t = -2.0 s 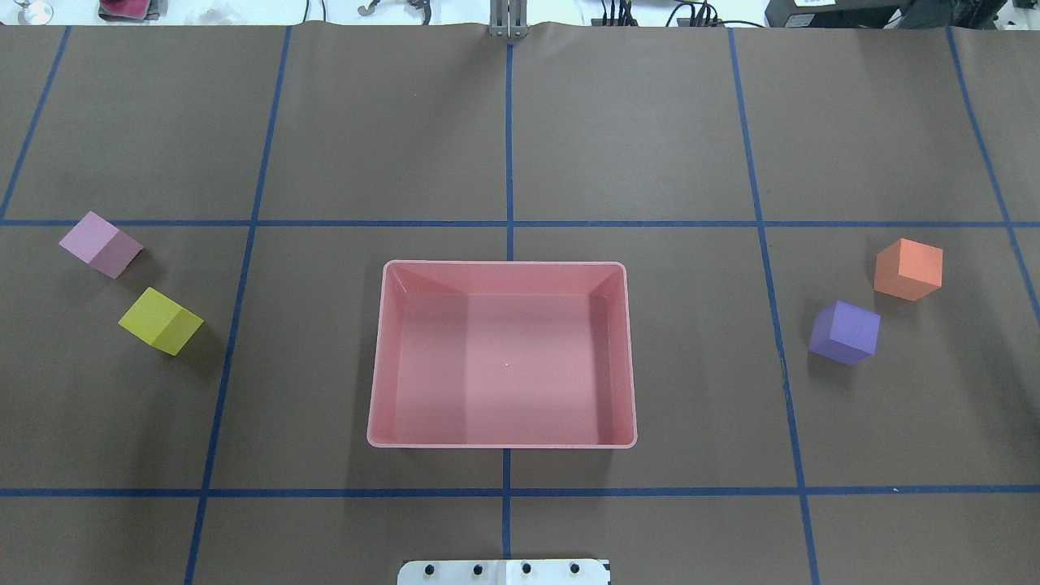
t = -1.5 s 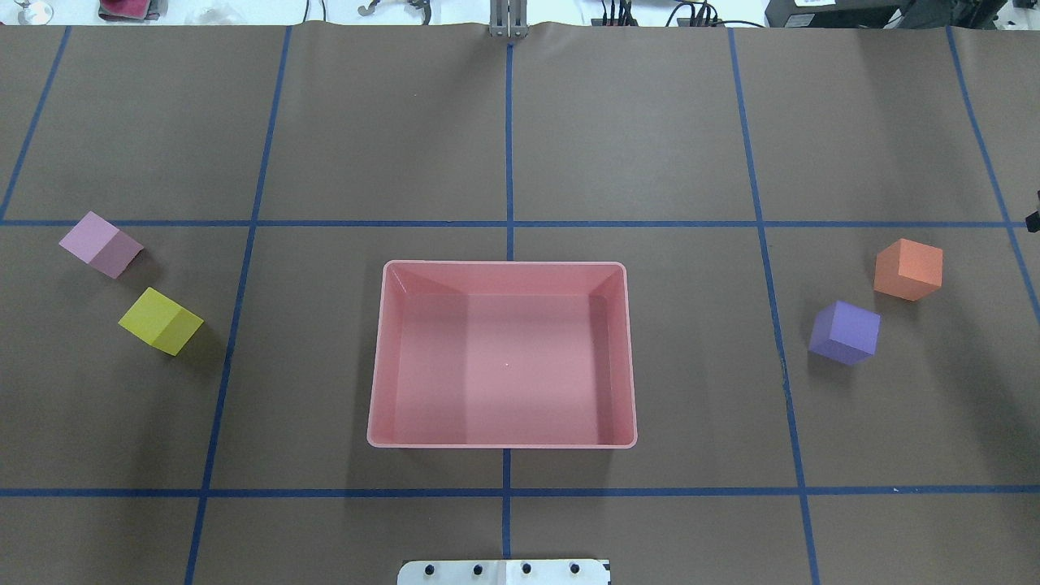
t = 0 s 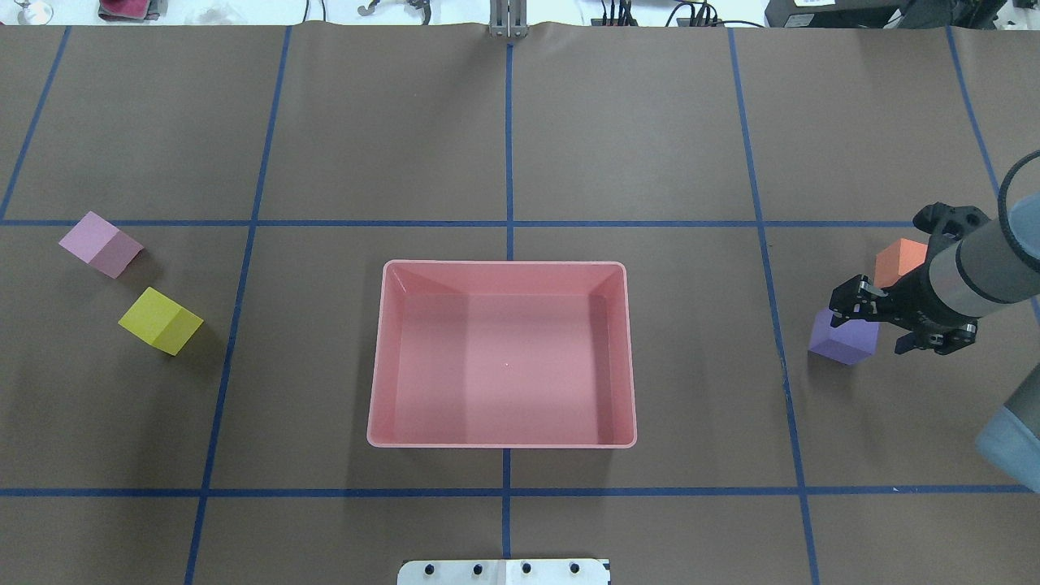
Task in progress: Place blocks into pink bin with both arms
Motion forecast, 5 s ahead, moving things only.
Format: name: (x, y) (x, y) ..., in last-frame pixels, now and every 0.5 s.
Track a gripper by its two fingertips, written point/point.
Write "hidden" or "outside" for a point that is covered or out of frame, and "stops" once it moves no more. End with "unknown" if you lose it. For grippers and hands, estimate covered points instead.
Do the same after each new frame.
purple block: (845, 333) (845, 333) (845, 333) (845, 333) (827, 322) (784, 295) (704, 257) (643, 255) (594, 288) (562, 337) (555, 377)
yellow block: (161, 320) (161, 320) (161, 320) (161, 320) (161, 320) (161, 320) (161, 320) (161, 320) (161, 320) (163, 321) (211, 312)
robot's left gripper: outside outside outside outside outside/(32, 251) (98, 263)/(155, 270) (137, 278)/(189, 296) (144, 290)/(194, 312) (140, 295)/(192, 316) (148, 300)/(188, 317) (181, 297)/(214, 309)
robot's right gripper: (833, 321)/(892, 345) (831, 320)/(893, 344) (823, 318)/(884, 341) (824, 324)/(883, 346) (821, 325)/(860, 340) (756, 277)/(792, 293) (687, 238)/(725, 256) (626, 239)/(664, 262) (582, 264)/(620, 289) (545, 325)/(583, 348) (540, 364)/(577, 384)

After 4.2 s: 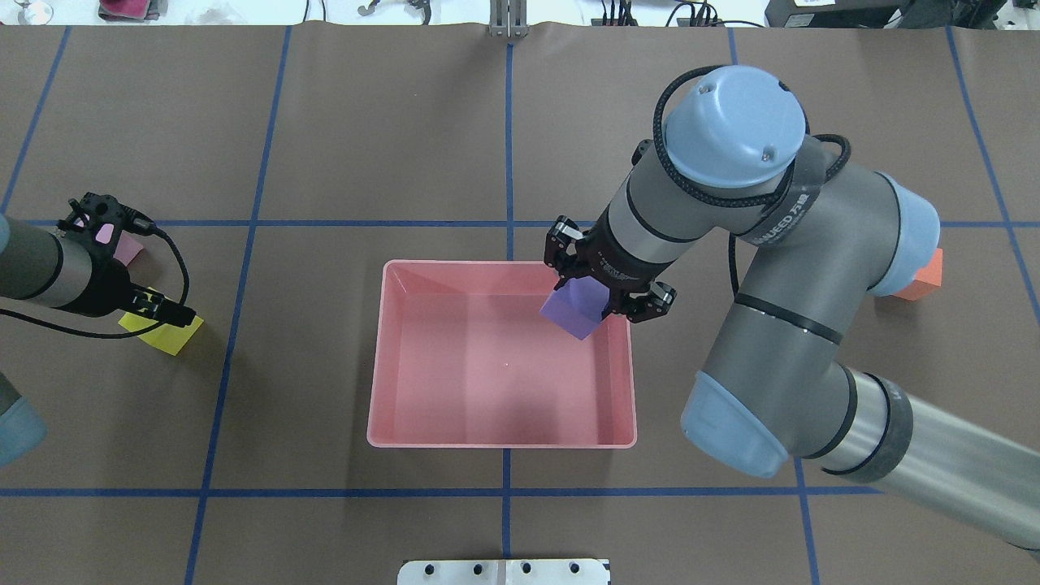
purple block: (575, 305) (555, 357) (554, 389) (553, 400) stops
yellow block: (161, 320) (175, 319) (240, 305) (337, 286) (402, 289) (432, 317) (462, 346) (468, 345) (465, 335) stops
orange block: (908, 270) (908, 270) (908, 270) (908, 270) (908, 270) (908, 270) (908, 270) (908, 270) (908, 270) (899, 264) (887, 258)
robot's left gripper: (142, 297)/(190, 317) (155, 301)/(188, 315) (223, 282)/(258, 292) (329, 244)/(366, 246) (413, 275)/(451, 275) (456, 319)/(493, 319) (456, 332)/(489, 333) (451, 327)/(493, 328) (435, 291)/(503, 292) (429, 266)/(499, 264) (386, 207)/(458, 203)
robot's right gripper: (563, 288)/(601, 312) (540, 345)/(577, 367) (541, 376)/(578, 395) (533, 379)/(587, 407) (562, 306)/(623, 344) (676, 219)/(739, 250) (801, 206)/(868, 222) (875, 234)/(945, 248) (891, 250)/(956, 264) (894, 258)/(956, 273) (902, 266)/(946, 277)

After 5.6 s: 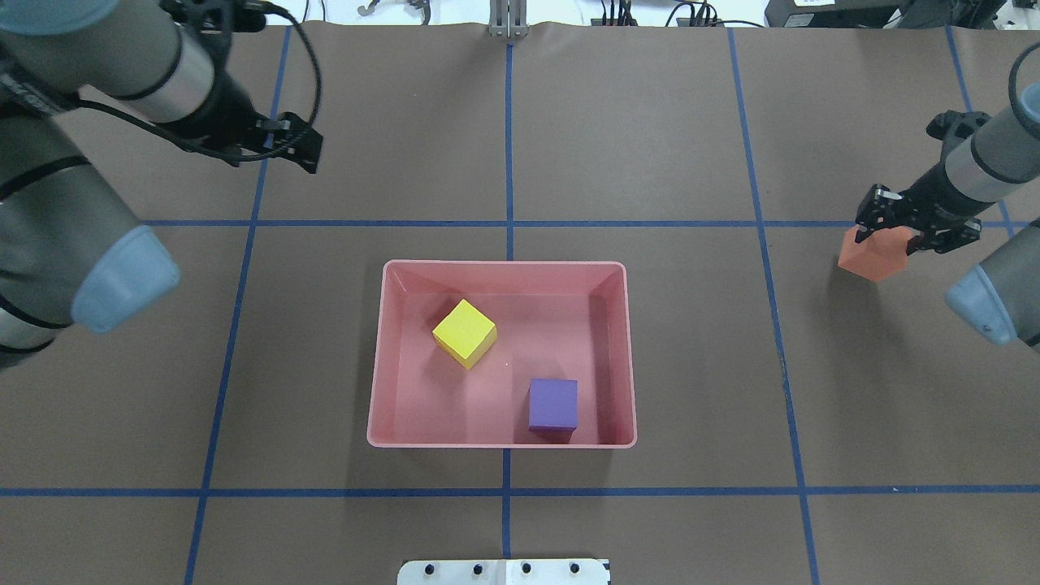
orange block: (874, 250) (676, 253) (591, 277) (571, 314) (551, 351) stops
robot's left gripper: (164, 145)/(233, 160) (65, 126)/(125, 151) (55, 122)/(109, 147) (56, 124)/(109, 148) (50, 142)/(99, 169) (56, 186)/(102, 210) (97, 218)/(142, 241) (100, 214)/(142, 241) (84, 214)/(126, 243) (68, 221)/(110, 248) (67, 227)/(110, 253)
robot's right gripper: (817, 218)/(854, 235) (654, 206)/(694, 231) (543, 293)/(582, 314) (536, 338)/(573, 356) (536, 338)/(581, 359) (558, 272)/(619, 302) (596, 244)/(658, 273) (610, 243)/(671, 272) (620, 246)/(682, 274) (645, 244)/(707, 269) (649, 242)/(711, 267)

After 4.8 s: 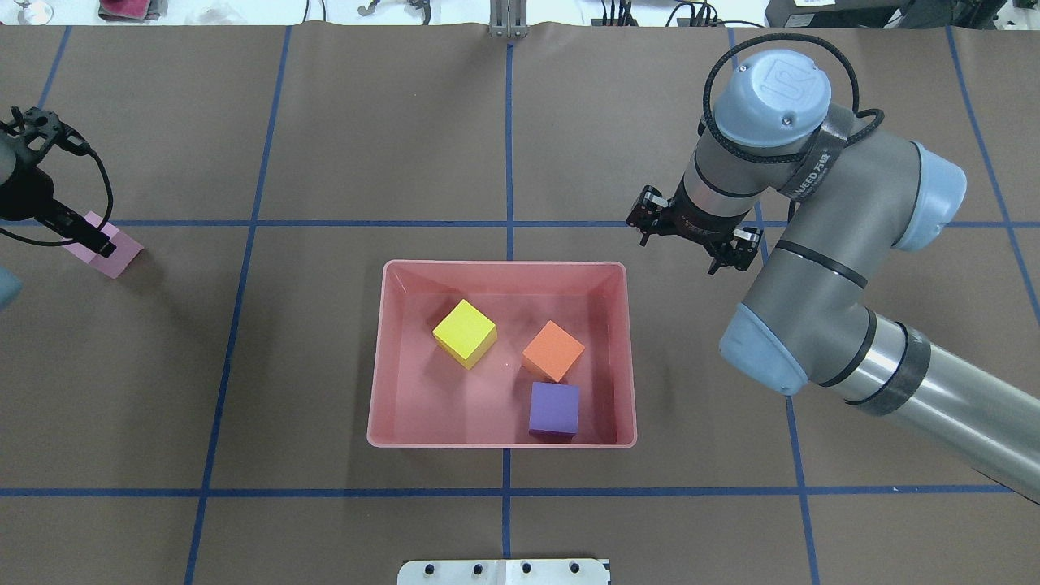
pink block: (101, 244) (103, 243) (106, 243) (130, 229) (239, 220) (359, 292) (424, 394) (430, 400) (436, 396) (443, 397) (445, 395)
robot's left gripper: (67, 225)/(109, 252) (69, 226)/(111, 252) (82, 230)/(116, 249) (112, 220)/(138, 233) (217, 204)/(251, 205) (378, 306)/(419, 302) (406, 389)/(447, 391) (412, 394)/(452, 396) (420, 388)/(458, 391) (421, 386)/(460, 388) (406, 360)/(476, 363)
robot's right gripper: (647, 243)/(710, 268) (653, 239)/(715, 264) (674, 230)/(738, 252) (686, 219)/(750, 241) (727, 212)/(793, 229) (750, 210)/(818, 225) stops

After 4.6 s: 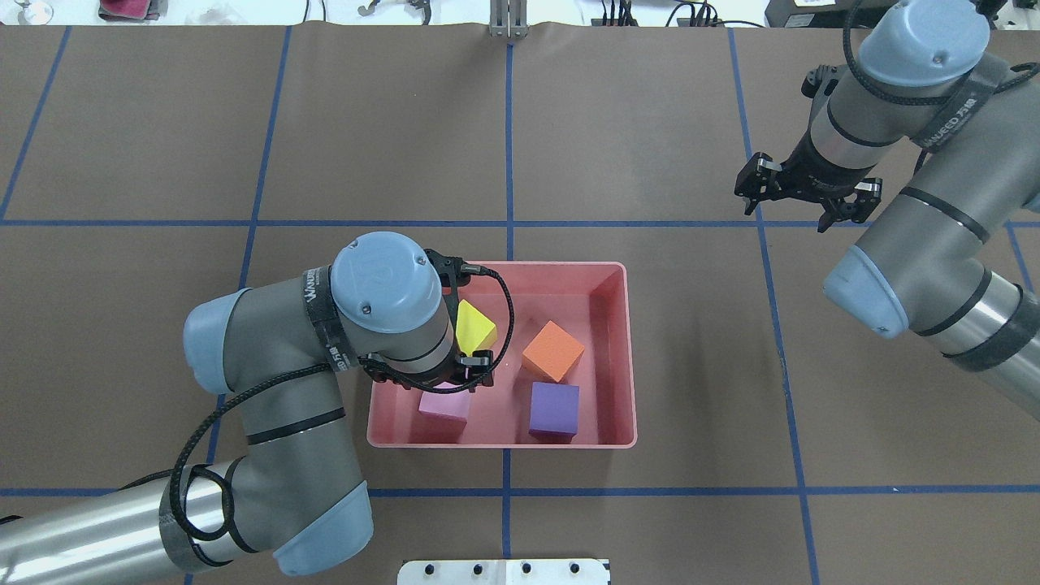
robot's left gripper: (419, 384)/(464, 387) (396, 344)/(468, 346) (242, 240)/(319, 252) outside/(58, 181) outside outside outside outside outside outside outside
robot's right gripper: (750, 212)/(817, 227) (754, 204)/(822, 220) (827, 168)/(897, 186) (995, 174)/outside outside outside outside stops

